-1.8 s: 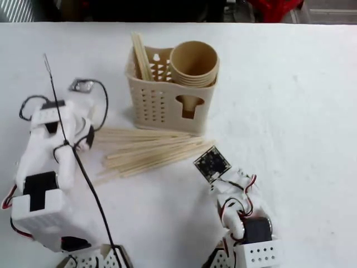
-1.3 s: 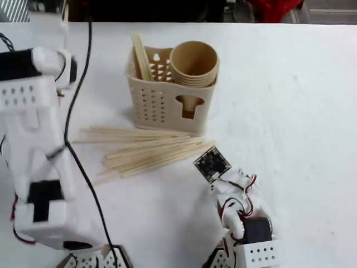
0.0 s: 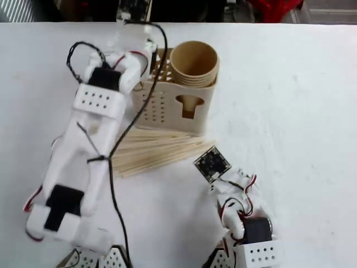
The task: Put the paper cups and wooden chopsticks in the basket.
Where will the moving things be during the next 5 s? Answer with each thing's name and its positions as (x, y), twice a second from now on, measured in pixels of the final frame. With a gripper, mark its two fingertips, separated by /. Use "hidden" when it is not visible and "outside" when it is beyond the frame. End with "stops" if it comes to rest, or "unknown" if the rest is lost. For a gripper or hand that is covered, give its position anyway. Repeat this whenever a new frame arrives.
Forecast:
wooden chopstick: (143, 40) (142, 50) (144, 69) stops
wooden chopstick: (139, 133) (139, 133) (139, 133) (139, 133) (139, 133) (139, 133) (139, 133) (139, 133) (139, 134) (140, 137) (141, 141)
wooden chopstick: (134, 131) (134, 131) (134, 131) (134, 131) (134, 131) (134, 131) (134, 131) (134, 131) (134, 132) (137, 137) (139, 141)
left gripper: (143, 35)/(147, 35) (102, 57)/(114, 58) (42, 89)/(61, 87) (47, 102)/(65, 99) (53, 114)/(69, 111) (55, 119)/(70, 116) stops
right gripper: (214, 183)/(222, 176) (217, 183)/(225, 176) (222, 183)/(230, 176) (192, 179)/(197, 168) (162, 176)/(164, 160) (151, 170)/(152, 156) (154, 169)/(156, 156) (158, 165)/(164, 152) (159, 151)/(168, 141) (159, 152)/(166, 143) (159, 154)/(165, 147)

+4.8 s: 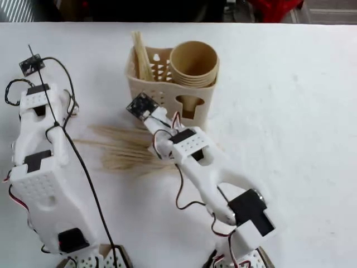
wooden chopstick: (141, 140) (142, 142) (142, 142) (142, 142) (142, 145) (142, 146) (142, 146) (142, 150) (141, 160) (140, 169) (139, 173)
wooden chopstick: (138, 140) (139, 143) (139, 143) (139, 143) (139, 146) (139, 147) (139, 147) (139, 151) (138, 161) (137, 171) (137, 175)
wooden chopstick: (148, 149) (148, 151) (148, 151) (148, 151) (148, 154) (148, 155) (148, 155) (149, 158) (149, 164) (149, 170) (150, 172)
wooden chopstick: (122, 147) (122, 148) (122, 148) (122, 148) (122, 149) (122, 150) (122, 150) (122, 154) (123, 164) (124, 174) (124, 178)
pile of wooden chopsticks: (153, 151) (153, 152) (153, 152) (153, 152) (153, 155) (153, 157) (153, 157) (153, 158) (155, 162) (156, 166) (156, 167)
left gripper: (55, 119)/(70, 116) (55, 119)/(70, 116) (55, 119)/(70, 116) (55, 119)/(70, 116) (52, 120)/(68, 117) (40, 123)/(54, 118) (23, 125)/(36, 119) (12, 124)/(26, 117) (12, 117)/(26, 111) (12, 111)/(27, 104) (35, 112)/(51, 109)
right gripper: (160, 154)/(166, 146) (158, 153)/(164, 147) (163, 146)/(172, 137) (163, 149)/(172, 140) (159, 155)/(166, 146) (141, 150)/(149, 137) (127, 144)/(135, 132) (122, 143)/(130, 132) (130, 150)/(138, 140) (138, 157)/(146, 148) (153, 157)/(160, 147)

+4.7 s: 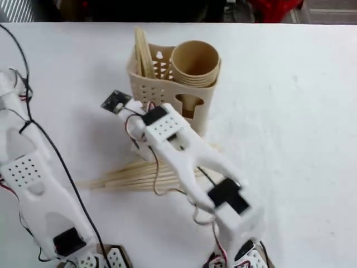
wooden chopstick: (139, 173) (139, 173) (139, 173) (141, 172) (147, 164) (158, 164) (170, 151) (157, 84) (146, 44) (153, 61) (155, 71)
wooden chopstick: (137, 175) (137, 175) (137, 175) (137, 173) (137, 161) (140, 164) stops
wooden chopstick: (150, 172) (150, 172) (150, 172) (150, 171) (150, 166) (155, 166) stops
wooden chopstick: (124, 178) (124, 178) (124, 178) (125, 175) (129, 164) (133, 164) stops
left gripper: (12, 108)/(27, 102) (47, 117)/(64, 115) (66, 132)/(82, 132) (62, 130)/(77, 129) stops
right gripper: (142, 160)/(150, 151) (158, 160)/(165, 148) (161, 174)/(167, 160) (147, 176)/(151, 163) (147, 168)/(150, 162) (161, 167)/(163, 163) (165, 151)/(169, 147) (147, 76)/(152, 73) (132, 26)/(137, 23) (141, 34)/(153, 28) (149, 86)/(162, 75)

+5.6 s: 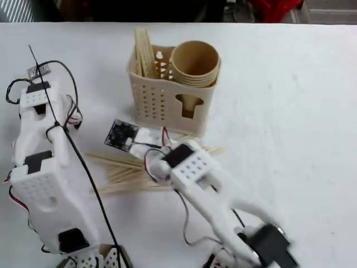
wooden chopstick: (141, 166) (141, 163) (142, 161) (143, 160) (143, 148) (143, 137) (135, 107) (135, 48) (150, 43) (145, 71) (145, 71)
wooden chopstick: (156, 166) (157, 165) (159, 164) (161, 164) stops
right gripper: (150, 174)/(156, 159) (149, 171)/(153, 161) (149, 168)/(152, 163) (153, 165)/(156, 161) (150, 153)/(152, 149) (147, 140)/(149, 136) (138, 112)/(143, 107) (123, 37)/(130, 35) (140, 29)/(147, 27) (146, 36)/(161, 28) (142, 120)/(152, 106)

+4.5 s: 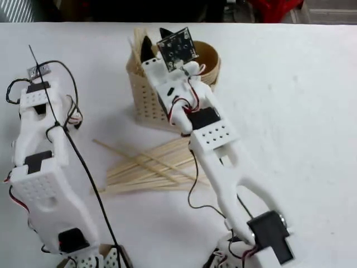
wooden chopstick: (163, 163) (163, 163) (163, 163) (162, 162) (161, 150) (141, 85) (143, 44) (149, 52) (153, 67) stops
right gripper: (146, 36)/(161, 28) (142, 120)/(152, 106) (143, 168)/(150, 153) (150, 163)/(155, 153) (151, 147)/(154, 143) (129, 75)/(134, 71) (127, 22)/(133, 19) (135, 54)/(145, 46) (142, 107)/(155, 95) (141, 166)/(147, 154) (141, 166)/(145, 159)

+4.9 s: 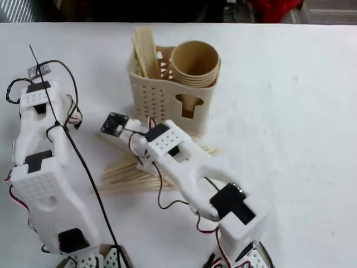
wooden chopstick: (137, 159) (138, 158) (136, 152) (133, 111) (139, 49) (138, 41) (140, 44) (146, 50) (152, 57) (159, 64) (160, 66)
left gripper: (62, 130)/(77, 129) (62, 130)/(77, 129) (62, 130)/(77, 129) (62, 130)/(77, 129) (62, 130)/(77, 129) (62, 130)/(77, 129) (62, 130)/(77, 129) (62, 130)/(77, 129) (62, 130)/(77, 129) (62, 130)/(77, 129) (57, 111)/(73, 112)
right gripper: (141, 164)/(144, 159) (142, 175)/(147, 160) (144, 161)/(147, 155) (139, 118)/(143, 114) (131, 39)/(137, 36) (129, 28)/(135, 24) (137, 46)/(143, 42) (156, 83)/(164, 77) (178, 123)/(188, 114) (200, 164)/(212, 152) (226, 186)/(238, 177)

